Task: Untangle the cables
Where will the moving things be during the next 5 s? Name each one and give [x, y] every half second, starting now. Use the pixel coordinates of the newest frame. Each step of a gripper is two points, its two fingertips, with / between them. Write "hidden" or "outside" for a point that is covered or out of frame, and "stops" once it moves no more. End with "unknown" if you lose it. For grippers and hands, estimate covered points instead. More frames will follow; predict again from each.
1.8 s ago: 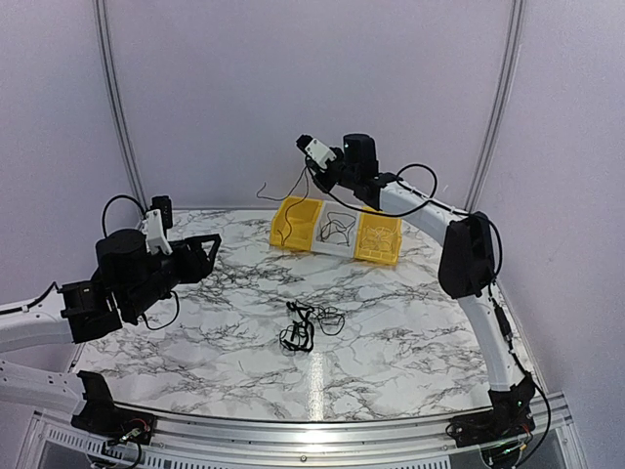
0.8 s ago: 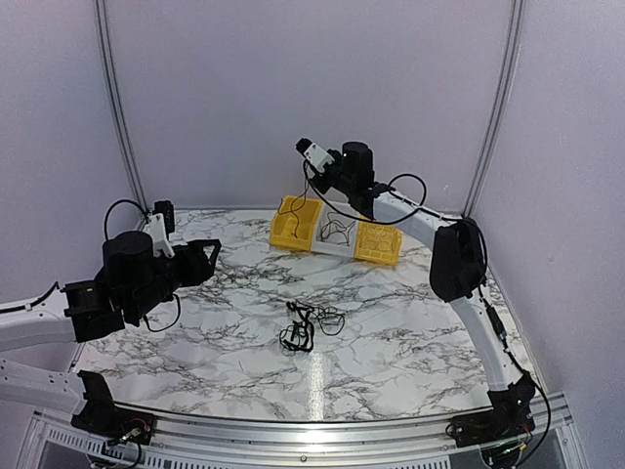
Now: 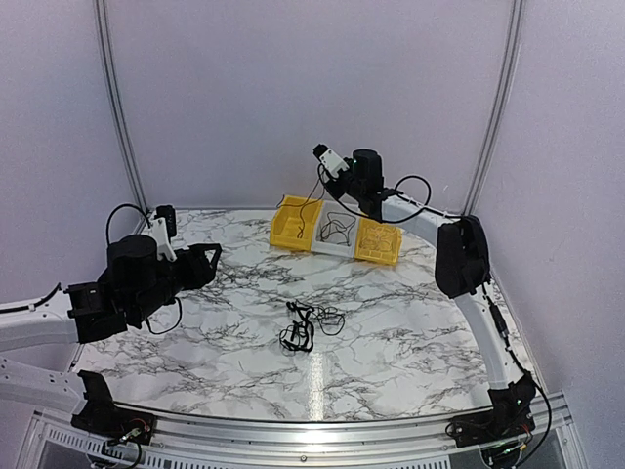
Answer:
thin black cable: [304, 206] [309, 204] [318, 194] [311, 205] [303, 216] [298, 224] stops
robot's left gripper: [198, 252]/[219, 248] [198, 253]/[219, 248] [199, 254]/[220, 249] [198, 258]/[219, 253] [192, 263]/[212, 257] [188, 265]/[208, 259] [197, 278]/[216, 273] [249, 304]/[268, 302] [282, 313]/[294, 305] [291, 298]/[292, 297] [283, 286]/[283, 285]
robot's right gripper: [327, 170]/[327, 170] [334, 167]/[334, 167] [335, 159]/[335, 159] [314, 180]/[314, 180] [302, 207]/[303, 205] [304, 215]/[309, 205] [321, 216]/[327, 201] [330, 273]/[333, 260] [314, 306]/[316, 292] [318, 320]/[320, 307] [319, 325]/[320, 313]

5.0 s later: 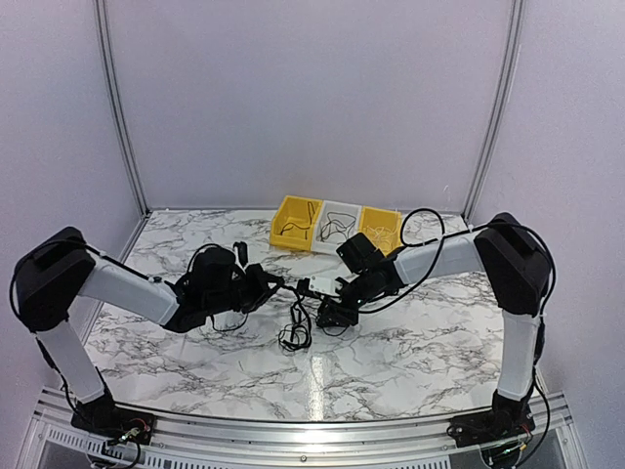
thick black cable: [298, 320] [261, 236] [259, 274] [258, 274] [278, 277] [271, 303] [259, 310] stops
robot's left gripper: [282, 281]/[282, 280] [250, 200]/[250, 200] [256, 217]/[257, 217] [259, 227]/[259, 227] [261, 231]/[261, 231] [251, 249]/[262, 246] [230, 273]/[249, 279] [222, 297]/[240, 294] [226, 306]/[243, 300] stops
robot's right gripper: [319, 325]/[320, 313] [323, 320]/[325, 310] [315, 253]/[319, 233] [279, 267]/[282, 250] [272, 256]/[274, 243] [270, 244]/[270, 244] [276, 261]/[276, 261] [282, 287]/[286, 276] [270, 295]/[275, 280] [275, 299]/[280, 283] [269, 302]/[272, 286]

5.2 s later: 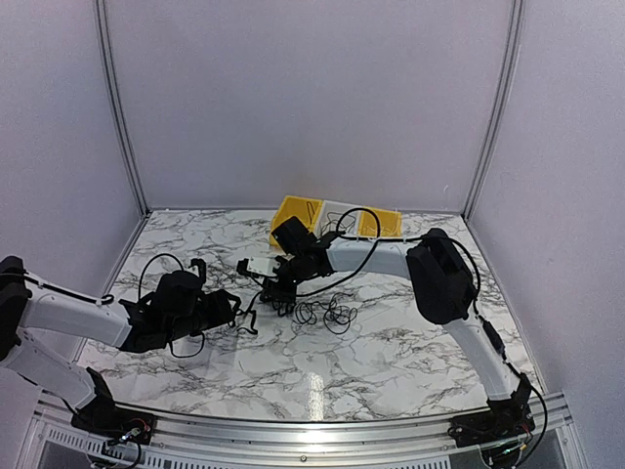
thick black cable: [259, 310] [261, 304] [265, 297] [282, 250] [298, 201] [294, 192] [302, 194] [303, 171] [300, 168] [298, 181] [298, 209]
robot's left gripper: [223, 306]/[239, 300] [224, 308]/[243, 302] [253, 300]/[262, 298] [259, 297]/[266, 294] [254, 300]/[263, 295] [247, 308]/[257, 302] [245, 310]/[255, 304] [247, 310]/[257, 304] [250, 307]/[259, 301] [245, 311]/[254, 305] [243, 313]/[252, 307]
robot's right gripper: [263, 300]/[265, 288] [264, 287]/[264, 287] [263, 275]/[263, 275] [261, 183]/[261, 183] [301, 140]/[301, 140] [301, 147]/[301, 146] [309, 146]/[309, 146] [312, 112]/[312, 112] [318, 93]/[318, 93] [313, 132]/[313, 132] [313, 162]/[313, 162]

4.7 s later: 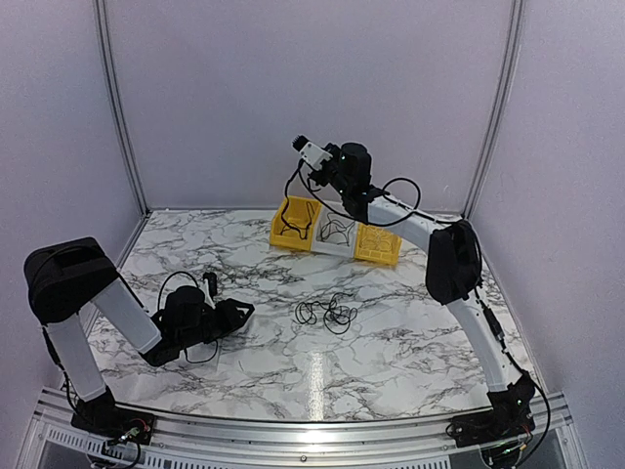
thick black cable: [298, 203] [298, 215] [297, 219] [294, 224] stops
robot's left gripper: [243, 313]/[252, 307] [243, 313]/[252, 307] [243, 313]/[252, 307] [245, 310]/[254, 304] [268, 300]/[278, 297] [273, 306]/[285, 305] [265, 311]/[277, 309] [270, 313]/[282, 312] [270, 310]/[283, 309] [270, 310]/[283, 309] [277, 300]/[291, 298]
robot's right gripper: [314, 150]/[314, 150] [306, 178]/[312, 168] [301, 211]/[311, 187] [308, 228]/[317, 204] [333, 264]/[335, 244] [308, 304]/[311, 290] [304, 299]/[305, 297] [301, 287]/[303, 283] [304, 303]/[309, 294] [307, 302]/[307, 301] [295, 281]/[295, 281]

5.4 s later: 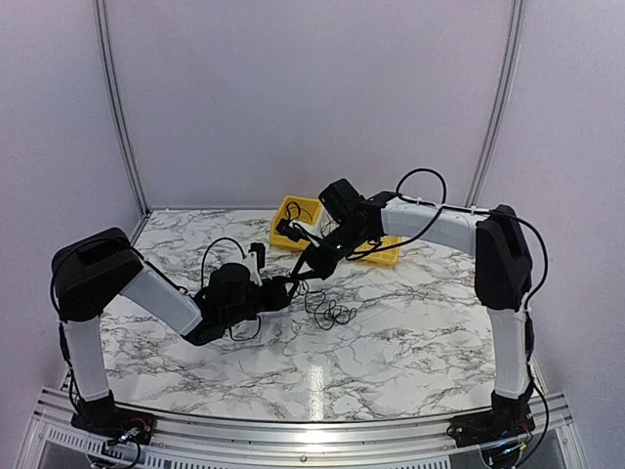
long thin black cable: [319, 304] [291, 264] [296, 216] [412, 158] [389, 149] [343, 163] [340, 167] [325, 147] [313, 152] [303, 143] [301, 189]
short thin black cable: [336, 314] [300, 307] [291, 304] [288, 304] [285, 310] [283, 315] stops
robot's left gripper: [284, 284]/[297, 282] [289, 284]/[296, 282] [290, 286]/[295, 284] [287, 288]/[291, 286] [280, 294]/[289, 291] [255, 284]/[265, 280] [242, 299]/[254, 297] [245, 302]/[256, 299] [244, 303]/[256, 301] [245, 307]/[256, 304] [237, 306]/[248, 304]
robot's right gripper: [293, 279]/[293, 278] [283, 222]/[283, 222] [310, 153]/[310, 153] [428, 61]/[428, 61] [403, 79]/[403, 79] [354, 115]/[354, 115] [339, 115]/[339, 114] [329, 96]/[329, 96] [313, 100]/[313, 100] [308, 86]/[308, 86] [296, 153]/[296, 153]

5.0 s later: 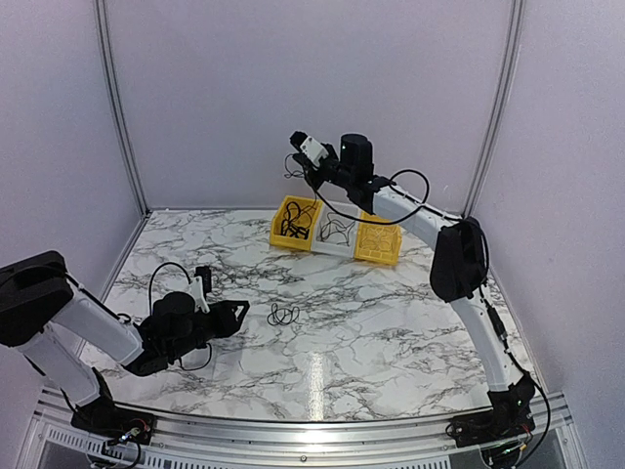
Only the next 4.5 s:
long thin black cable: [301, 193] [298, 209] stops
short thin black cable: [283, 315] [283, 315] [283, 315] [283, 315] [283, 315] [283, 315] [293, 304] [301, 308] stops
robot's left gripper: [236, 307]/[248, 304] [235, 307]/[247, 305] [234, 310]/[246, 307] [241, 309]/[253, 307] [270, 311]/[283, 308] [275, 312]/[278, 311] [282, 298]/[282, 298] [292, 301]/[292, 301] stops
robot's right gripper: [296, 157]/[296, 157] [302, 202]/[302, 202] [300, 216]/[306, 207] [312, 235]/[316, 223] [308, 307]/[309, 296] [310, 305]/[311, 294] [305, 298]/[308, 285] [300, 292]/[302, 278] [299, 294]/[299, 282] [299, 293]/[299, 293]

